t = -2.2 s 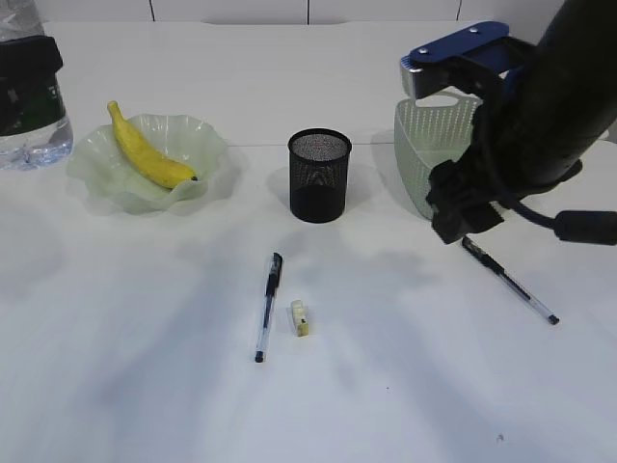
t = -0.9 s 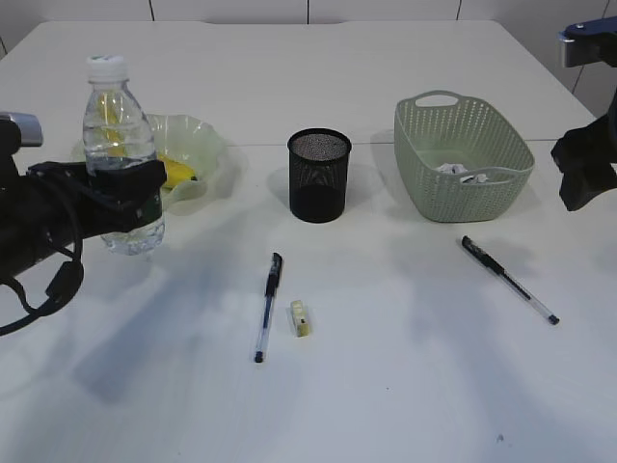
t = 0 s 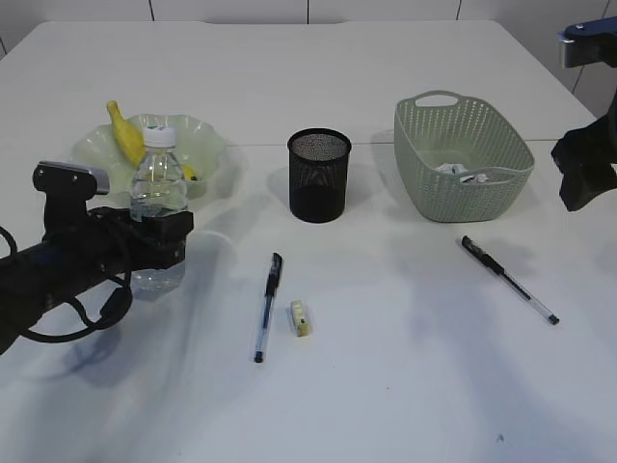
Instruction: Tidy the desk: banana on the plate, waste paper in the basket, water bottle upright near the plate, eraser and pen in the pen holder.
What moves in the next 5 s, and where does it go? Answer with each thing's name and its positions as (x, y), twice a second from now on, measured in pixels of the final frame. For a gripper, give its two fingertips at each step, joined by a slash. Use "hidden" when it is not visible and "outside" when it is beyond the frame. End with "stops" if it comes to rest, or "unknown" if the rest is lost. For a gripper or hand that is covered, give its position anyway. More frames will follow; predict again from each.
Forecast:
clear water bottle with green label: (159, 212) (161, 209) (159, 212) (156, 216) (156, 216) (153, 214) (145, 220) (138, 225) (133, 230) stops
robot's left gripper: (161, 215)/(187, 219) (165, 214)/(191, 218) (160, 218)/(190, 223) (156, 220)/(188, 226) (153, 219)/(186, 225) (153, 224)/(185, 230) (151, 230)/(185, 237) (144, 235)/(180, 242) (132, 227)/(174, 234) (114, 164)/(160, 172) (55, 83)/(109, 88)

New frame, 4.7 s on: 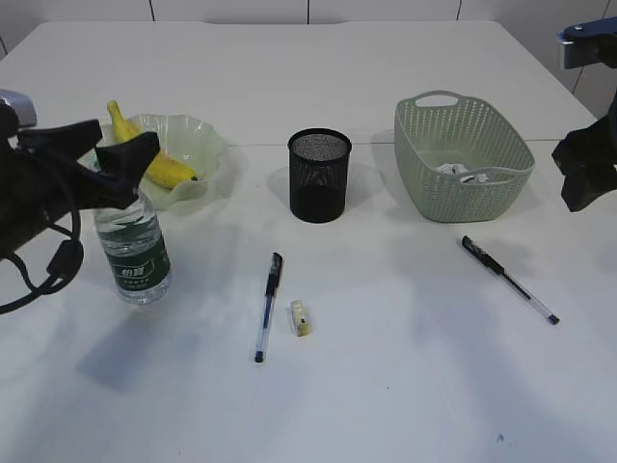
small yellow eraser: (300, 317) (300, 317) (300, 317) (300, 317) (300, 317) (300, 317) (300, 317) (300, 317) (300, 317) (298, 314) (303, 291)
robot's left gripper: (101, 131)/(149, 140) (1, 76)/(58, 74) outside/(30, 180) outside outside/(1, 326) outside outside outside stops
robot's right gripper: (576, 204)/outside (568, 206)/outside (559, 205)/(615, 196) (452, 212)/(503, 199) (341, 248)/(388, 233) (296, 281)/(341, 266) (295, 315)/(339, 301) (284, 325)/(327, 314) (286, 330)/(322, 320) (292, 310)/(300, 308) (294, 300)/(301, 299)

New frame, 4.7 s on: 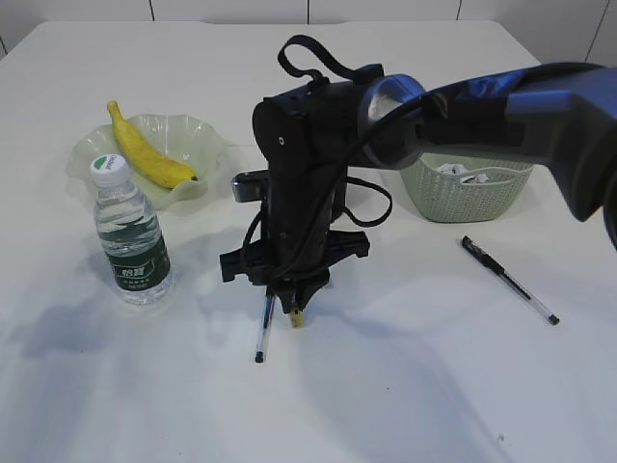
small yellow eraser: (295, 310) (309, 277) (321, 237) (326, 176) (325, 127) hidden hidden (319, 190) (310, 201) stops
robot's right gripper: (291, 306)/(298, 304) (298, 294)/(304, 292) (322, 229)/(328, 226) (335, 161)/(341, 159) (317, 121)/(324, 120) (317, 121)/(323, 119) (322, 120)/(328, 118) (316, 119)/(333, 114) (343, 131)/(363, 124) (403, 127)/(422, 118) (508, 215)/(526, 206)

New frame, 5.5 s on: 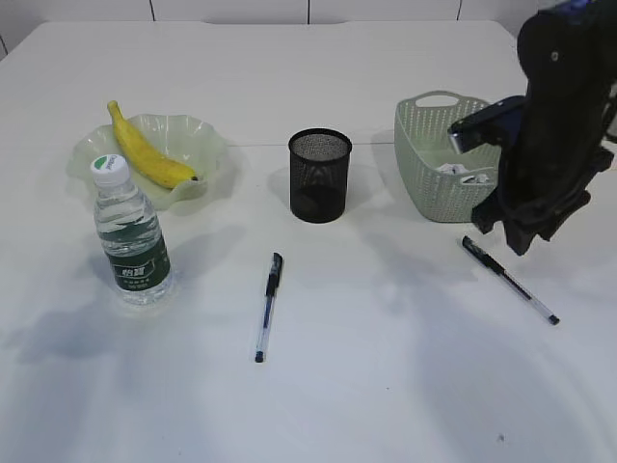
clear pen with black cap: (509, 280) (509, 280) (509, 280) (509, 280) (499, 270) (467, 217) (412, 143) (375, 112) (342, 79) (322, 86) (317, 107)
robot's right gripper: (519, 248)/(541, 235) (498, 271)/(519, 264) (494, 275)/(515, 267) (493, 285)/(513, 277) (496, 283)/(500, 282) (464, 212)/(467, 211) (385, 130)/(388, 129) (359, 103)/(363, 102) (333, 82)/(336, 81) (316, 90)/(319, 90) (309, 111)/(312, 110)

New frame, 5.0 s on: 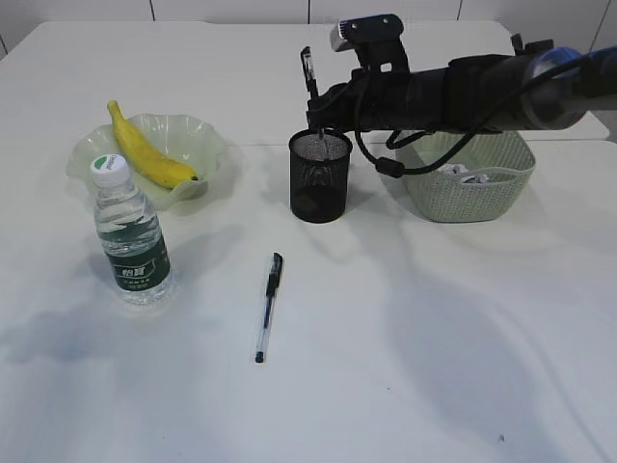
clear pen with black cap: (317, 109) (313, 154) (312, 166) (312, 166) hidden hidden hidden hidden (312, 166) hidden hidden
robot's right gripper: (308, 113)/(311, 112) (303, 125)/(316, 121) (302, 116)/(317, 112) (298, 117)/(312, 113) (356, 139)/(373, 135) (378, 168)/(401, 160) (301, 225)/(328, 222) (248, 246)/(272, 246) (238, 264)/(267, 264) (245, 274)/(276, 273) (256, 280)/(286, 279)

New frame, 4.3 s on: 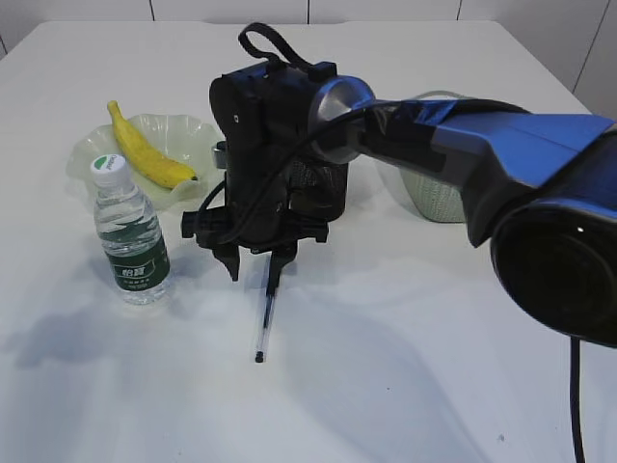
clear pen with black cap: (268, 307) (268, 307) (268, 307) (275, 291) (297, 283) (376, 312) (387, 203) (337, 125) (326, 116) (315, 108) (314, 120)
robot's right gripper: (242, 274)/(273, 274) (254, 272)/(284, 271) (257, 289)/(286, 287) (268, 289)/(273, 289) (282, 252)/(287, 251) (370, 310)/(374, 308) (374, 183)/(378, 181) (318, 100)/(323, 99) (319, 73)/(323, 72) (305, 83)/(309, 83) (315, 99)/(319, 98)

